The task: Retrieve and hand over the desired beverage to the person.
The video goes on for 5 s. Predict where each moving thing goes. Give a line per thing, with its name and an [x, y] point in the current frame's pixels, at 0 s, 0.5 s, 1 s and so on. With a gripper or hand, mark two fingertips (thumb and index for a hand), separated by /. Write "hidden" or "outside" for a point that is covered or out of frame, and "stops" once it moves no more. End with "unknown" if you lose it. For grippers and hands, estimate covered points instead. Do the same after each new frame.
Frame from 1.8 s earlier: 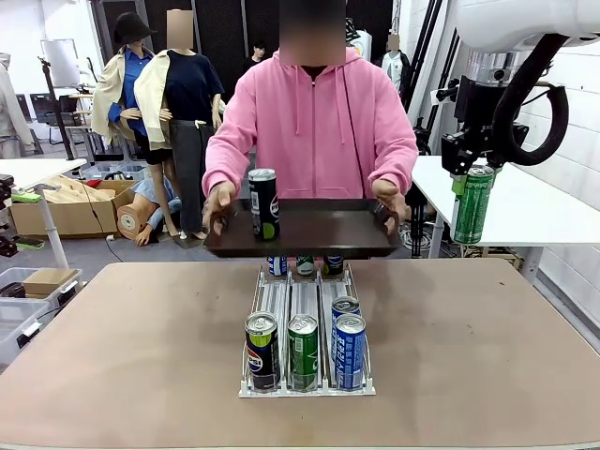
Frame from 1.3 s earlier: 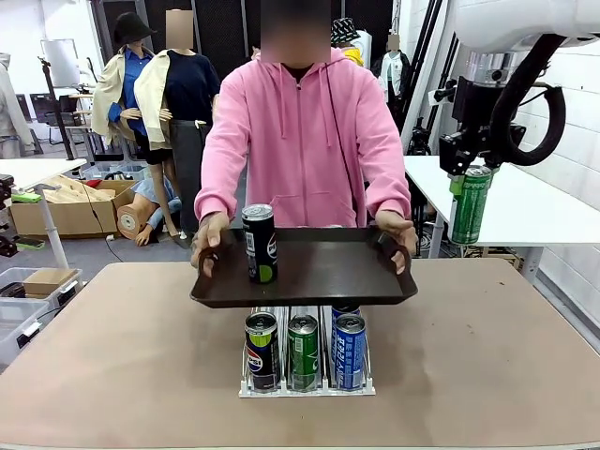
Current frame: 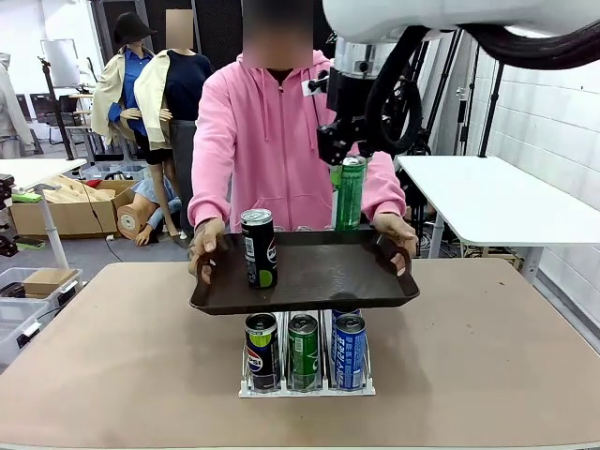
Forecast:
green soda can: [349, 195] [329, 212] [328, 230] [329, 241] [328, 240] [329, 237] [331, 239] [333, 238] [331, 238] [330, 238] [336, 231]
black Pepsi can: [260, 248] [262, 246] [263, 247] [262, 247] [261, 245] [259, 243] [260, 245] [263, 244] [262, 243] [260, 243] [269, 236]
dark brown serving tray: [304, 272] [306, 270] [306, 272] [304, 271] [303, 270] [303, 268] [304, 269] [305, 268] [304, 268] [303, 268] [310, 261]
hand on the left: [210, 249]/[192, 271] [212, 246]/[194, 268] [212, 247]/[193, 268] [210, 246]/[192, 267] [209, 244]/[191, 266] [208, 241]/[190, 264] [210, 243]/[192, 265] [212, 242]/[194, 263] [211, 241]/[193, 263] [210, 240]/[192, 263] [219, 234]/[203, 257]
robot's right gripper: [361, 175]/[339, 181] [339, 194]/[317, 200] [337, 211]/[316, 219] [337, 224]/[317, 232] [336, 222]/[316, 230] [343, 204]/[315, 215] [352, 176]/[317, 188] [354, 175]/[319, 188] [354, 175]/[319, 188] [354, 175]/[319, 188] [355, 172]/[318, 179]

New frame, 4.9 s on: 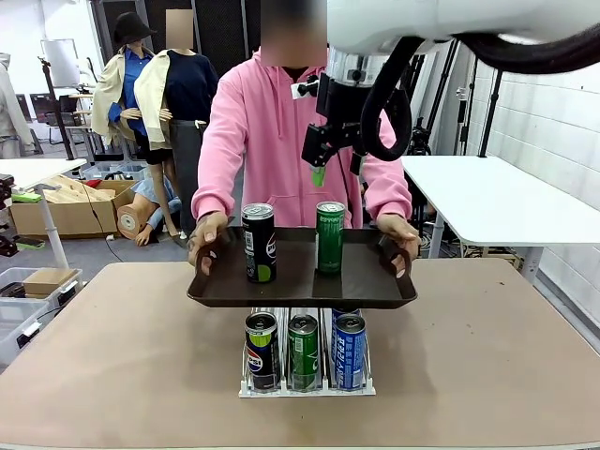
green soda can: [329, 238] [366, 203] [402, 168] [428, 138] [439, 143] [456, 156] [470, 164] stops
black Pepsi can: [259, 243] [308, 208] [358, 173] [422, 143] [448, 147] [472, 161] [488, 171] stops
dark brown serving tray: [302, 268] [344, 232] [386, 196] [424, 157] [442, 159] [464, 172] [476, 180] stops
hand on the left: [209, 240]/[191, 262] [260, 209]/[249, 234] [310, 178]/[307, 205] [399, 145]/[398, 171] [441, 151]/[442, 169] [474, 165]/[478, 181] [493, 173]/[493, 191] [495, 175]/[498, 192] [472, 178]/[476, 190] [393, 221]/[390, 229] [360, 240]/[355, 247]
hand on the right: [382, 229]/[412, 259] [404, 193]/[430, 218] [427, 157]/[448, 178] [434, 129]/[444, 145] [433, 138]/[439, 148] [446, 154]/[448, 163] [454, 163]/[456, 172] [454, 164]/[457, 172] [443, 154]/[440, 162] outside outside
robot's right gripper: [353, 174]/[317, 184] [392, 160]/[352, 157] [454, 178]/[418, 163] [520, 189]/[490, 160] [546, 222]/[525, 184] [541, 239]/[528, 198] stops

